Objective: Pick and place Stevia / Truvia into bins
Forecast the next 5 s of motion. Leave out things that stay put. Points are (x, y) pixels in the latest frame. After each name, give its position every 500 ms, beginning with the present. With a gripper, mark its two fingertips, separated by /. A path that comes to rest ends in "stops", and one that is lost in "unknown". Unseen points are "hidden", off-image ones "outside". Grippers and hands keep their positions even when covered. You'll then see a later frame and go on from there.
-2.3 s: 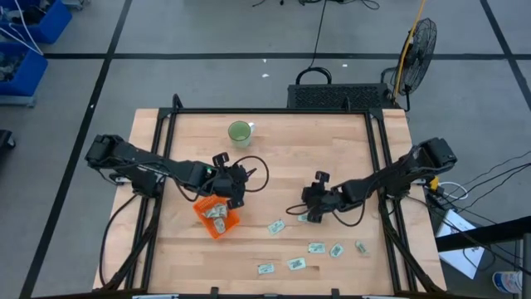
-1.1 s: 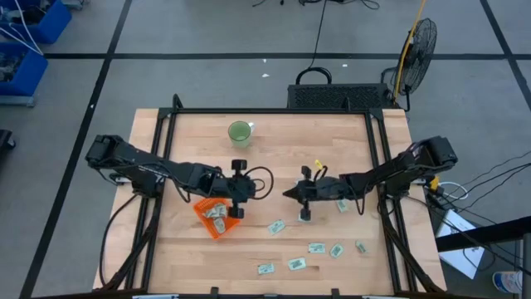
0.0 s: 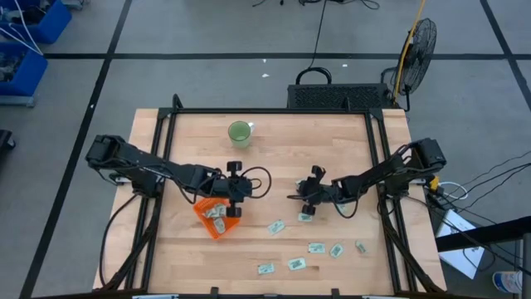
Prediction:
green sweetener packet 1: (301, 184) (293, 182) hidden hidden hidden (273, 183) (269, 182) hidden hidden (214, 212) (215, 212)
robot's left gripper: (250, 187)/(250, 191) (253, 184)/(253, 189) (262, 185)/(262, 190) (270, 185)/(270, 190) (272, 184)/(272, 189) (275, 180)/(275, 185) (268, 185)/(268, 185) (219, 204)/(219, 204) (219, 206)/(221, 211) (242, 193)/(243, 199) (246, 183)/(247, 189)
robot's right gripper: (298, 187)/(299, 183) (290, 184)/(290, 184) (279, 192)/(279, 192) (277, 187)/(277, 187) (277, 187)/(277, 187) (276, 184)/(276, 184) (277, 183)/(277, 179) (279, 187)/(279, 181) (283, 195)/(282, 187) (321, 200)/(322, 193) (346, 211)/(349, 205)

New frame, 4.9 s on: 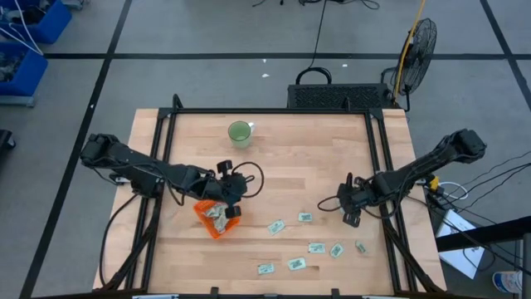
green sweetener packet 2: (341, 204) (340, 204) (335, 203) (326, 200) (314, 199) (302, 198) (296, 197) (295, 193) hidden hidden hidden
robot's left gripper: (246, 185)/(247, 190) (246, 177)/(247, 183) (250, 170)/(252, 176) (251, 170)/(252, 176) (277, 185)/(276, 191) (293, 191)/(292, 196) (294, 189)/(294, 196) (294, 190)/(293, 195) (290, 191)/(290, 191) (241, 193)/(241, 193) (222, 206)/(223, 208)
robot's right gripper: (346, 210)/(348, 203) (347, 208)/(350, 203) (341, 201)/(341, 201) (328, 200)/(328, 200) (314, 194)/(314, 194) (306, 195)/(306, 195) (299, 193)/(299, 193) (297, 190)/(297, 190) (297, 190)/(297, 188) (299, 193)/(299, 188) (300, 195)/(300, 190)

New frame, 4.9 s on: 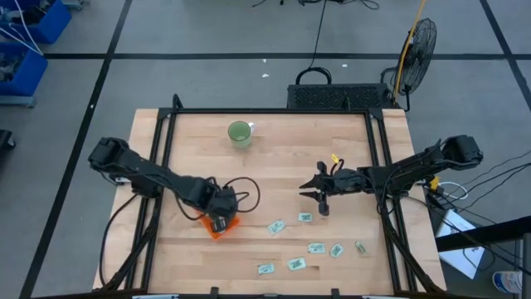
green sweetener packet 3: (305, 217) (305, 217) (305, 217) (305, 216) (303, 214) (297, 191) (294, 182) stops
robot's left gripper: (222, 206)/(222, 208) (233, 200)/(234, 204) (246, 191)/(246, 195) (250, 185)/(250, 189) (251, 181)/(251, 185) (267, 176)/(268, 180) (289, 176)/(291, 179) stops
robot's right gripper: (299, 193)/(299, 188) (302, 211)/(301, 205) (309, 218)/(309, 212) (307, 212)/(307, 212) (304, 211)/(304, 211) (298, 184)/(298, 184) (296, 181)/(296, 181) (296, 181)/(296, 181) (295, 180)/(295, 180) stops

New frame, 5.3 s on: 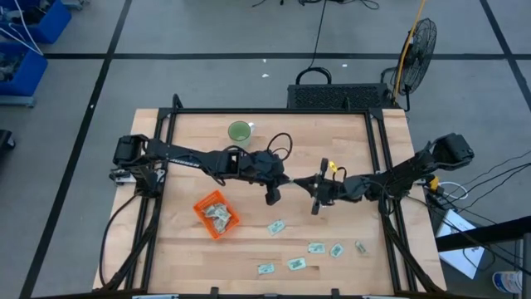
green sweetener packet 3: (290, 181) hidden hidden hidden hidden (217, 206) stops
robot's left gripper: (289, 178)/(289, 181) (282, 184)/(282, 184) (217, 209)/(217, 210) (217, 206)/(218, 207) (217, 200)/(219, 206) (241, 205)/(243, 211) (257, 187)/(259, 193) (259, 181)/(260, 187) (259, 181)/(261, 186) (262, 180)/(264, 186) (263, 180)/(264, 186)
robot's right gripper: (294, 181)/(294, 181) (293, 183)/(294, 180) (295, 187)/(295, 181) (294, 187)/(295, 181) (293, 190)/(293, 184) (293, 203)/(291, 197) (295, 213)/(293, 207) (345, 246)/(345, 241) (365, 258)/(368, 253) (365, 254)/(367, 249) (353, 248)/(353, 247)

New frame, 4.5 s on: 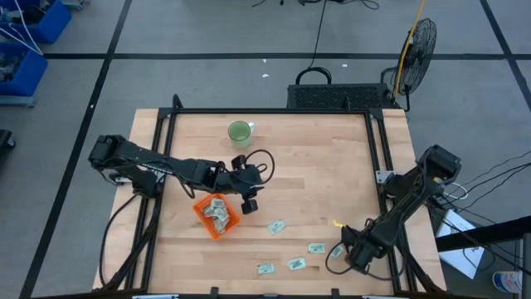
green sweetener packet 4: hidden hidden (286, 223) (246, 215) (224, 218) (220, 223) stops
green sweetener packet 5: (276, 226) (276, 226) (276, 226) (276, 226) (276, 226) (276, 226) (276, 226) (276, 226) (275, 226) (265, 217) (263, 214)
robot's left gripper: (262, 180)/(264, 186) (263, 180)/(264, 186) (256, 177)/(258, 183) (227, 136)/(231, 141) (226, 138)/(230, 143) (227, 141)/(231, 146) (229, 145)/(233, 150) (230, 144)/(234, 148) (231, 142)/(234, 147) (231, 141)/(235, 147) (219, 134)/(223, 139)
robot's right gripper: (365, 254)/(367, 249) (353, 248)/(353, 247) (287, 222)/(287, 222) (250, 210)/(250, 210) (228, 211)/(227, 210) (235, 219)/(232, 212) (279, 222)/(277, 215) (280, 234)/(275, 222) (278, 227)/(276, 220) (253, 215)/(252, 211) (250, 211)/(249, 207)

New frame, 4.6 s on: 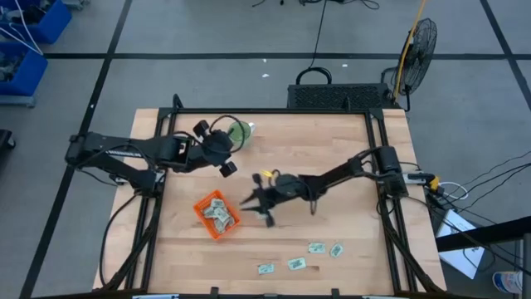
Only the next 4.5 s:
green sweetener packet 5: (262, 214) (263, 214) (263, 214) (260, 211) (250, 206) (240, 206) (230, 209) (219, 213) hidden hidden
robot's left gripper: (231, 138)/(234, 143) (217, 135)/(221, 140) (219, 138)/(223, 143) (220, 139)/(224, 144) (220, 140)/(224, 144) (218, 135)/(222, 140) (218, 135)/(222, 140) (220, 141)/(224, 145) (236, 179)/(238, 185) (260, 251)/(257, 258)
robot's right gripper: (242, 210)/(241, 206) (254, 214)/(253, 210) (270, 217)/(268, 208) (263, 215)/(262, 205) (260, 211)/(260, 210) (230, 207)/(230, 206) (225, 212)/(224, 207) (230, 214)/(227, 204) (275, 209)/(274, 202) (308, 204)/(306, 197)

